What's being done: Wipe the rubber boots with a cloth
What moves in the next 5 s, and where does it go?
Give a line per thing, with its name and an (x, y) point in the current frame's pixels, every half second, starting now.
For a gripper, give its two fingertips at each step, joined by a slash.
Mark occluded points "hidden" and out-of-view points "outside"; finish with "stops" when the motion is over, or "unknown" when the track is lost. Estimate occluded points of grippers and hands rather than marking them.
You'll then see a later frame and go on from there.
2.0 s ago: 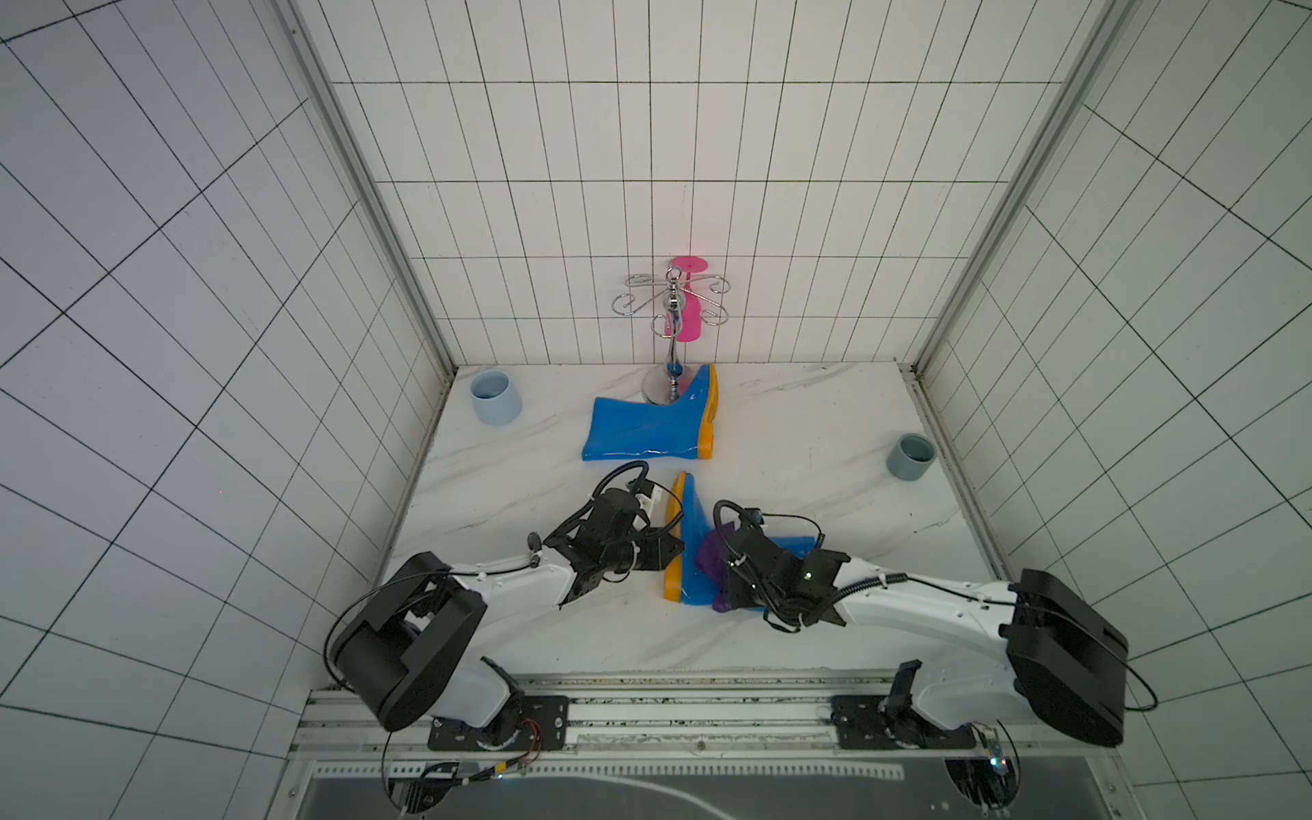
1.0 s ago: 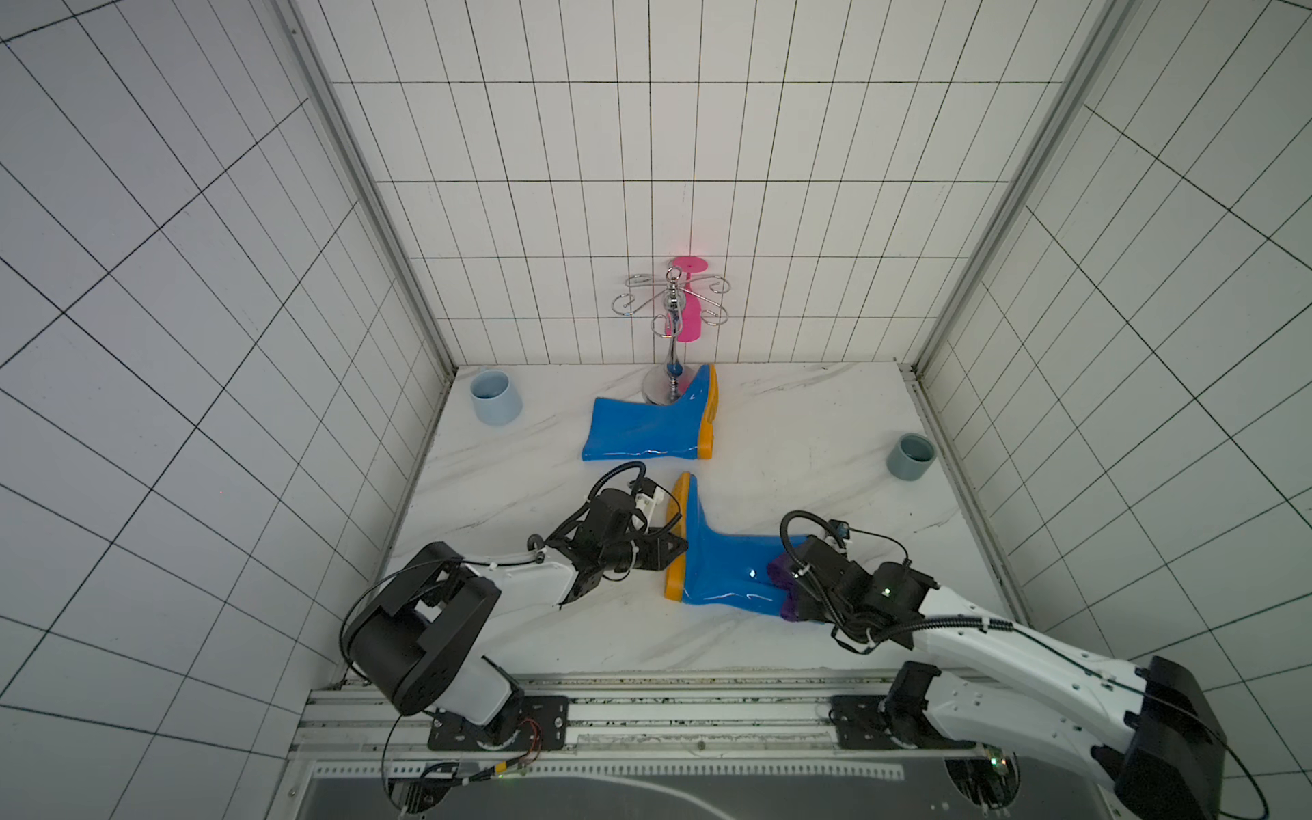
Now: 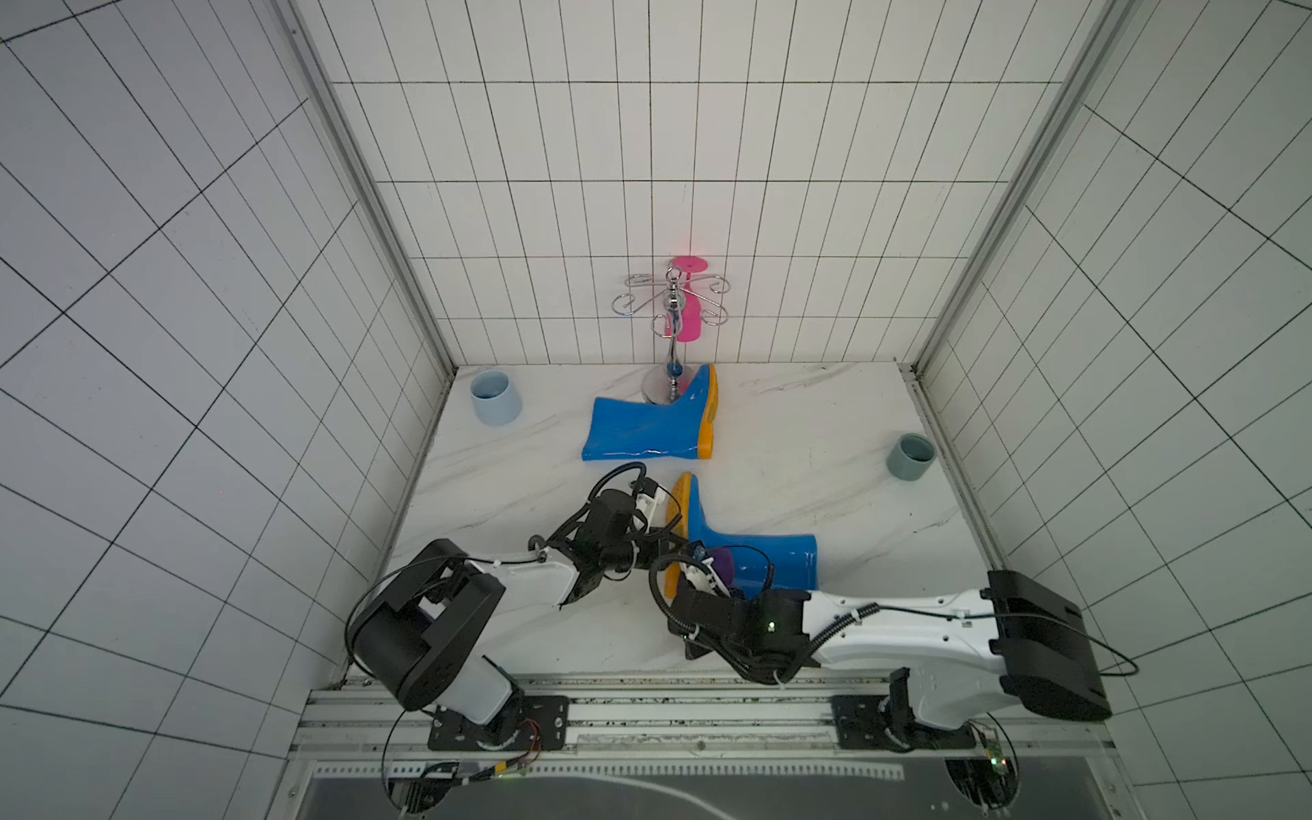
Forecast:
purple cloth: (715, 576) (750, 592) (795, 603) (793, 582) (718, 539) (697, 526) (711, 502) (710, 495) (702, 501) (695, 514) (699, 553)
right gripper: (703, 578)/(711, 584) (742, 594)/(750, 601) (783, 605)/(791, 611) (785, 586)/(792, 595) (719, 544)/(721, 554) (695, 535)/(697, 545) (705, 513)/(707, 524) (704, 503)/(706, 513) (699, 515)/(701, 525) (695, 532)/(697, 542) (700, 567)/(702, 577)

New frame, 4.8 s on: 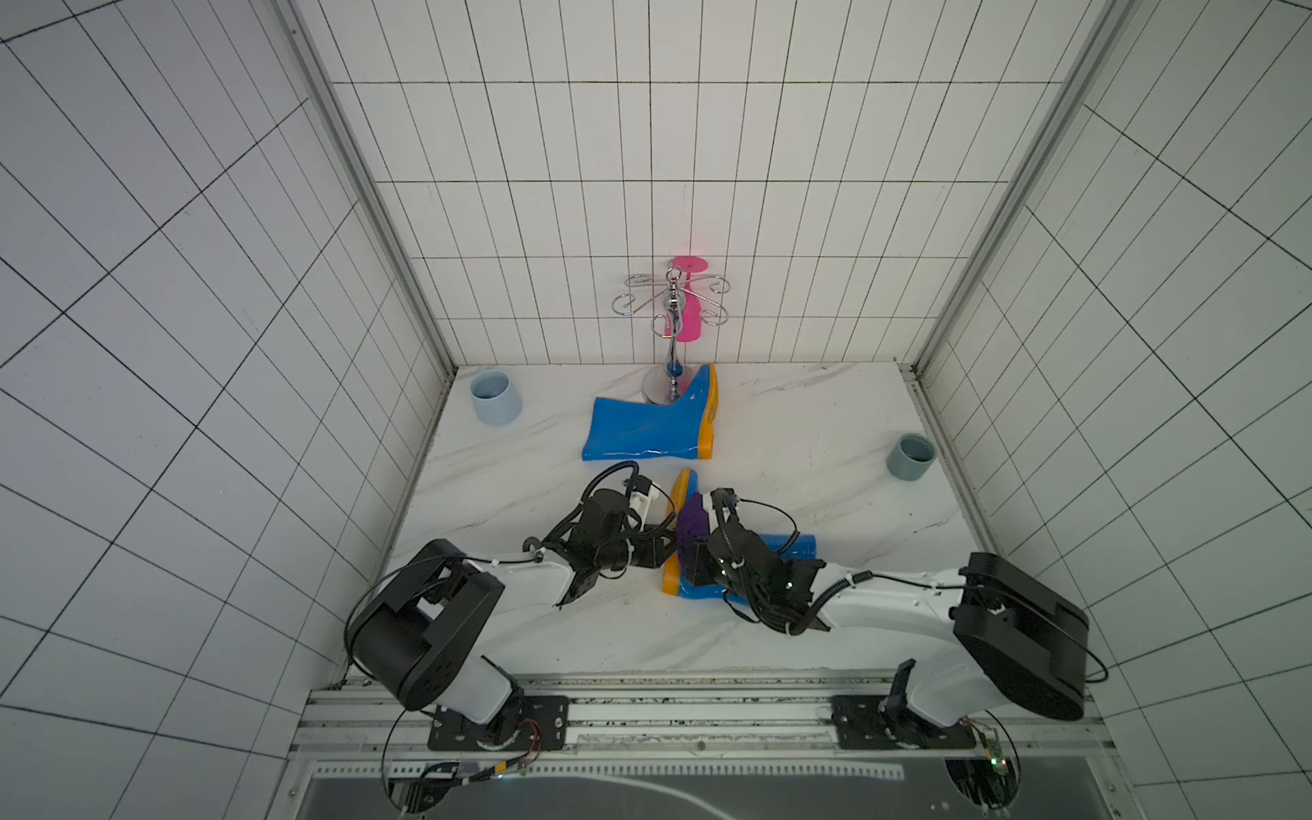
purple cloth: (695, 537) (705, 576) (705, 501) (696, 479) (705, 501) (713, 518) (736, 531) (787, 533) (818, 542) (858, 556) (879, 554)
right gripper: (695, 553)/(697, 564) (707, 586)/(709, 597) (716, 504)/(717, 515) (710, 479)/(710, 489) (721, 503)/(721, 513) (724, 520)/(724, 530) (750, 531)/(750, 541) (801, 524)/(801, 534) (830, 530)/(830, 540) (859, 534)/(861, 545) (883, 524)/(888, 538)

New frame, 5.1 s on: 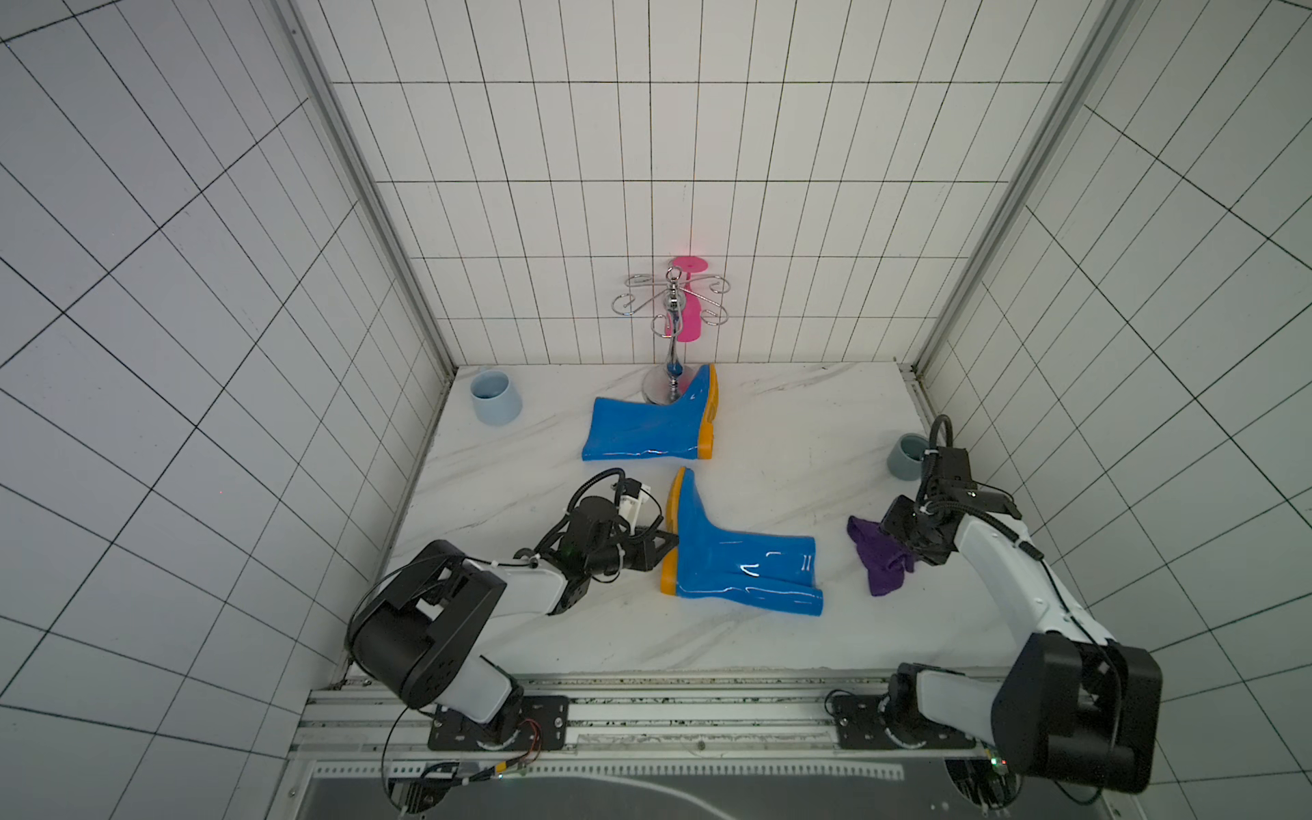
blue rubber boot: (732, 558) (732, 558) (730, 556) (731, 556) (731, 554) (742, 529) (761, 489) (763, 484) (767, 474) stops
left gripper: (679, 537)/(676, 547) (681, 535)/(679, 545) (677, 535)/(675, 545) (678, 535)/(676, 545) (679, 535)/(676, 545) (661, 542)/(659, 555) (635, 551)/(631, 567) (649, 532)/(645, 547) (666, 495)/(660, 510) (683, 483)/(677, 498) (696, 489)/(689, 503)
right gripper: (886, 523)/(892, 537) (877, 498)/(886, 519) (809, 556)/(818, 576) (807, 572)/(817, 589) (806, 577)/(813, 588) (805, 529)/(808, 538) (804, 456)/(806, 466) (809, 449)/(812, 460) (812, 450)/(822, 469) (803, 492)/(819, 518) (776, 511)/(786, 530)

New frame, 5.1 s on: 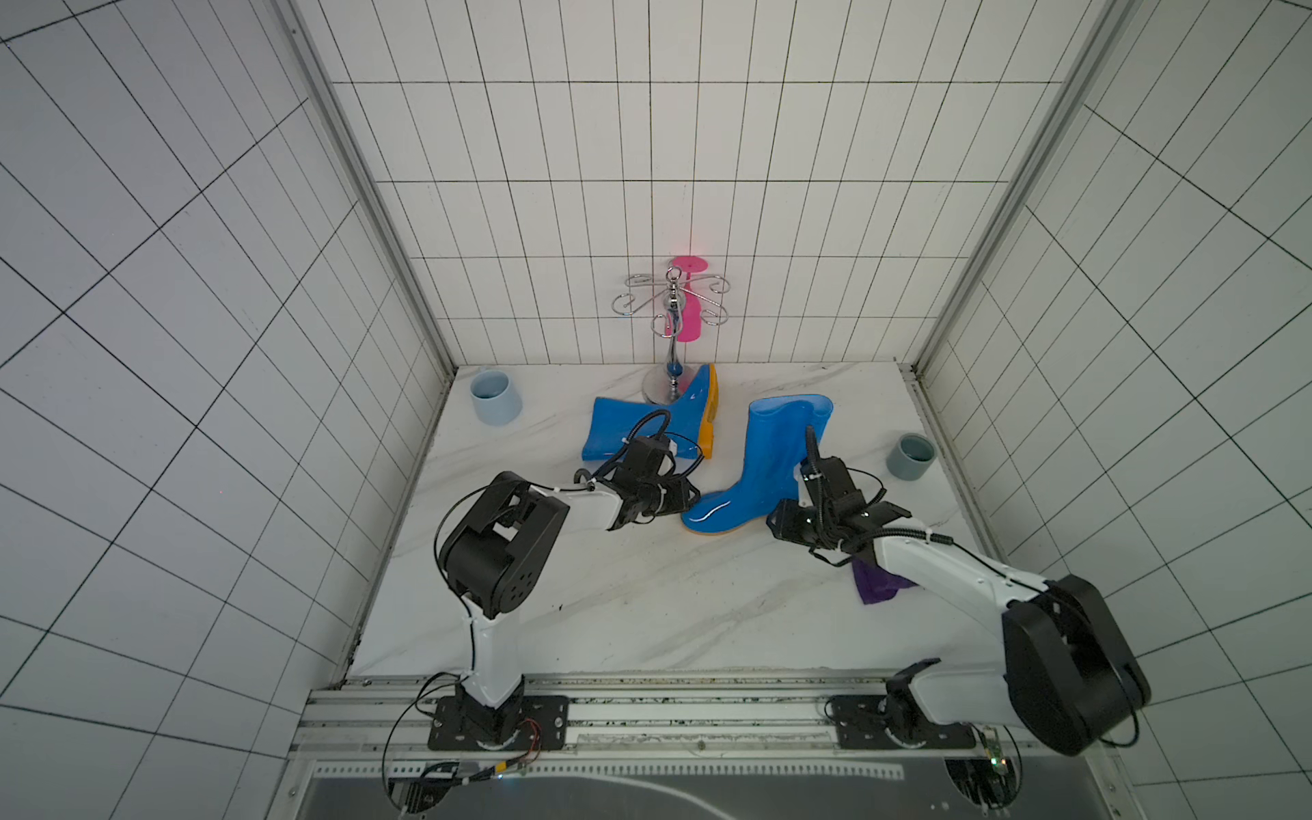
blue rubber boot: (763, 467) (771, 460) (783, 451) stops
left gripper: (699, 490)/(693, 504) (722, 498)/(716, 511) (751, 504)/(745, 517) (758, 506)/(752, 519) (724, 501)/(718, 514) (684, 490)/(678, 505) stops
right gripper: (769, 517)/(777, 533) (774, 510)/(780, 527) (792, 496)/(795, 514) (800, 481)/(803, 502) (789, 435)/(791, 461) (773, 386)/(775, 413) (771, 381)/(773, 406) (754, 379)/(756, 405) (746, 374)/(750, 404) (748, 371)/(754, 400) (762, 374)/(768, 400)

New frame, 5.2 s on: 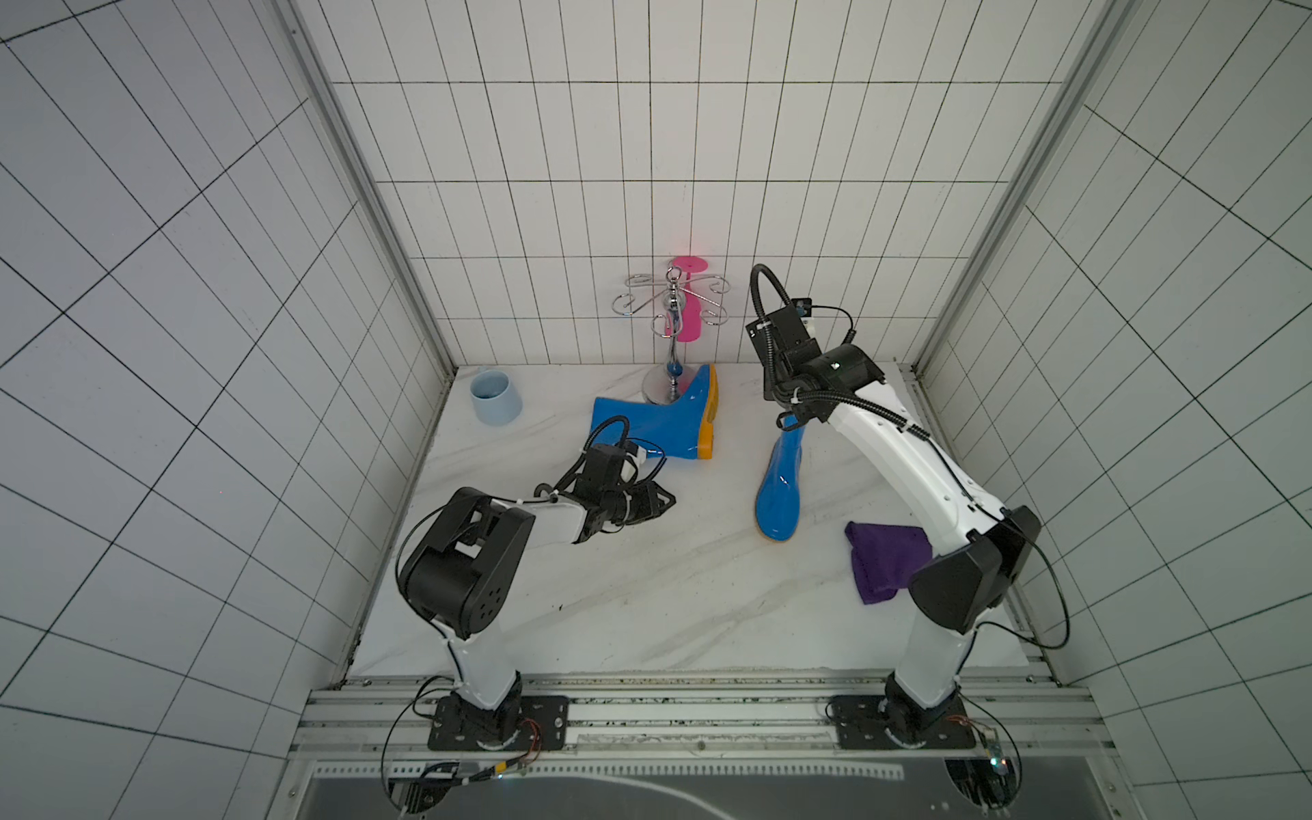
blue rubber boot: (787, 447) (789, 447) (792, 435) (798, 416) (800, 403) stops
blue rubber boot: (658, 424) (658, 424) (658, 424) (658, 424) (658, 424) (658, 424) (658, 424) (658, 424) (660, 424) (656, 435) (663, 469)
left gripper: (676, 496)/(668, 508) (675, 498)/(667, 512) (673, 500)/(666, 514) (669, 498)/(663, 511) (661, 494)/(655, 506) (635, 472)/(631, 488) (608, 457)/(605, 474) (602, 448)/(598, 462) (599, 445)/(594, 455) (599, 465)/(594, 476) (602, 502)/(598, 512)
right gripper: (769, 375)/(775, 400) (774, 387)/(780, 401) (787, 376)/(793, 388) (793, 358)/(800, 370) (791, 347)/(797, 359) (800, 322)/(804, 346) (827, 314)/(826, 349) (839, 326)/(835, 365) (840, 344)/(836, 383) (838, 371)/(836, 410) (798, 403)/(798, 438)

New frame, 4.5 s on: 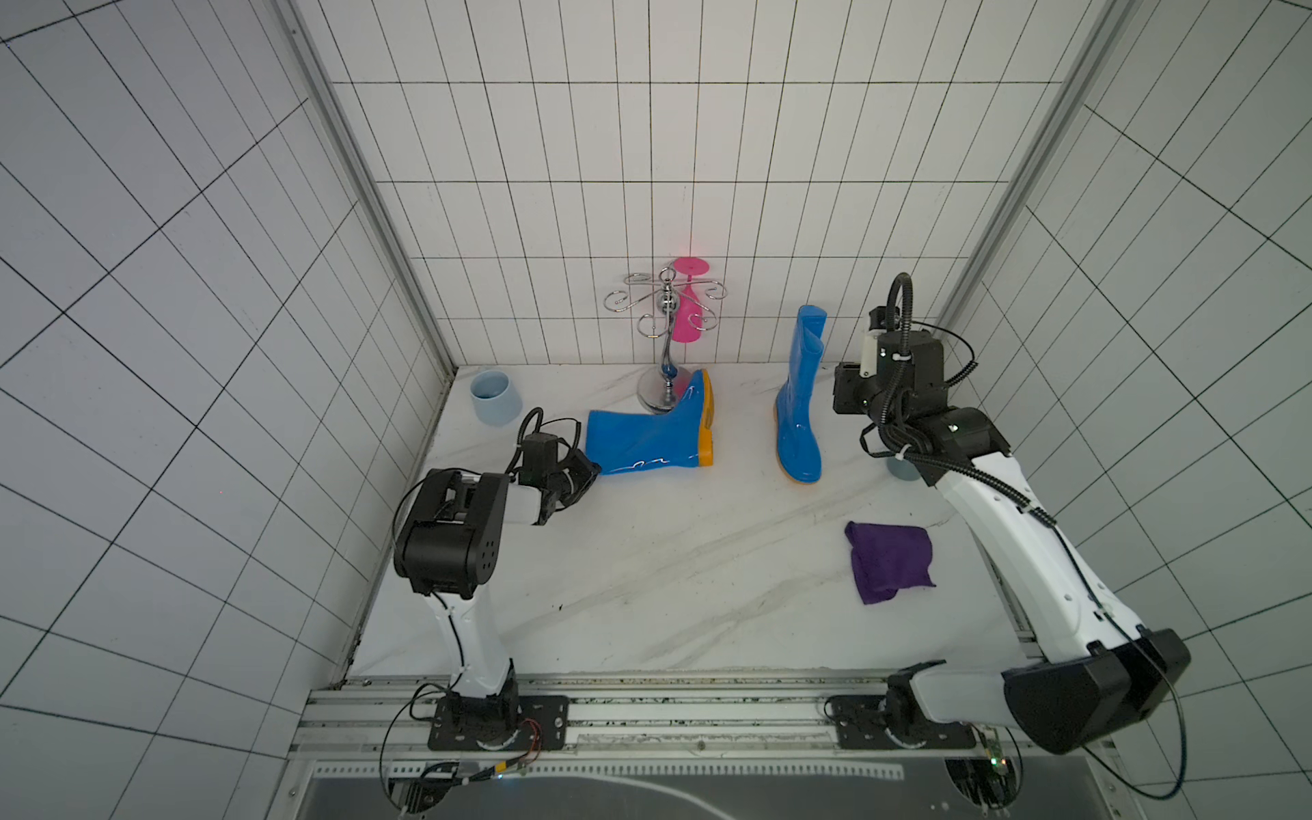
blue rubber boot: (656, 435) (663, 469) (670, 504) (674, 525) (674, 525) (679, 522) (677, 519) (672, 517) (672, 517) (681, 518) (695, 521)
left gripper: (599, 465)/(594, 476) (602, 502)/(598, 512) (605, 538)/(601, 548) (608, 560)/(604, 570) (610, 561)/(606, 573) (619, 547)/(615, 561) (612, 540)/(608, 558) (602, 530)/(598, 551) (602, 500)/(599, 522) (614, 508)/(610, 524) (619, 518)/(615, 532)
right gripper: (838, 371)/(836, 410) (798, 403)/(798, 438) (758, 434)/(759, 465) (734, 453)/(736, 483) (747, 471)/(749, 502) (811, 476)/(808, 506) (845, 488)/(836, 519) (864, 499)/(852, 530) (869, 496)/(858, 524) (875, 504)/(863, 532) (874, 528)/(868, 550)

